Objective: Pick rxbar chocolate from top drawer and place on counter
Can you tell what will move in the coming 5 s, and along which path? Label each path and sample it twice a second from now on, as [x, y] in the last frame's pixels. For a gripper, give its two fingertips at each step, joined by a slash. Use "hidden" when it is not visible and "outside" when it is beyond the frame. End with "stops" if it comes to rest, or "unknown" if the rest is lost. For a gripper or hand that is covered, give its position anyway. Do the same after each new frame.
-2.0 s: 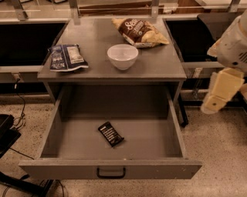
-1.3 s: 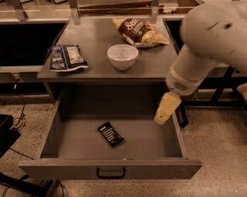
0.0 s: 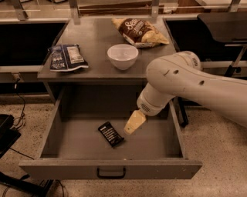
black rxbar chocolate bar: [111, 134] [111, 134] [111, 134] [111, 134] [111, 134] [111, 134] [112, 134] [112, 132] [113, 129] [105, 99] [97, 73]
robot gripper with yellow fingers: [127, 132]/[146, 98] [118, 138]/[137, 109] [107, 141]/[131, 118] [101, 147]/[129, 124] [100, 149]/[127, 128] [102, 147]/[123, 130] [107, 142]/[116, 132] [108, 140]/[116, 130] [109, 138]/[117, 128] [102, 108]/[110, 97] [94, 82]/[103, 71]

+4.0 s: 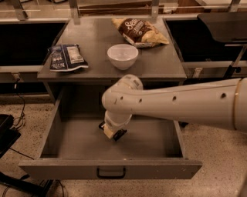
black rxbar chocolate bar: [113, 129] [105, 99] [97, 73] [93, 52] [91, 41] [91, 34] [91, 24] [90, 27] [91, 35] [90, 36] [90, 42]
robot gripper with yellow fingers: [109, 138]/[117, 128] [102, 108]/[110, 97] [94, 82]/[103, 71] [90, 61]/[98, 50] [88, 49]/[96, 39] [87, 42]/[96, 32] [87, 31]/[96, 23] [85, 33]/[95, 26] [86, 41]/[96, 34] [86, 41]/[96, 34] [84, 42]/[99, 35]

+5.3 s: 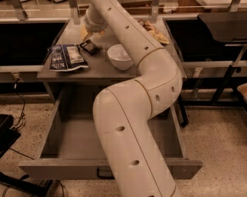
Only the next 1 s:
robot gripper with yellow fingers: [83, 42]/[101, 35] [74, 40]/[107, 32] [68, 37]/[108, 27]

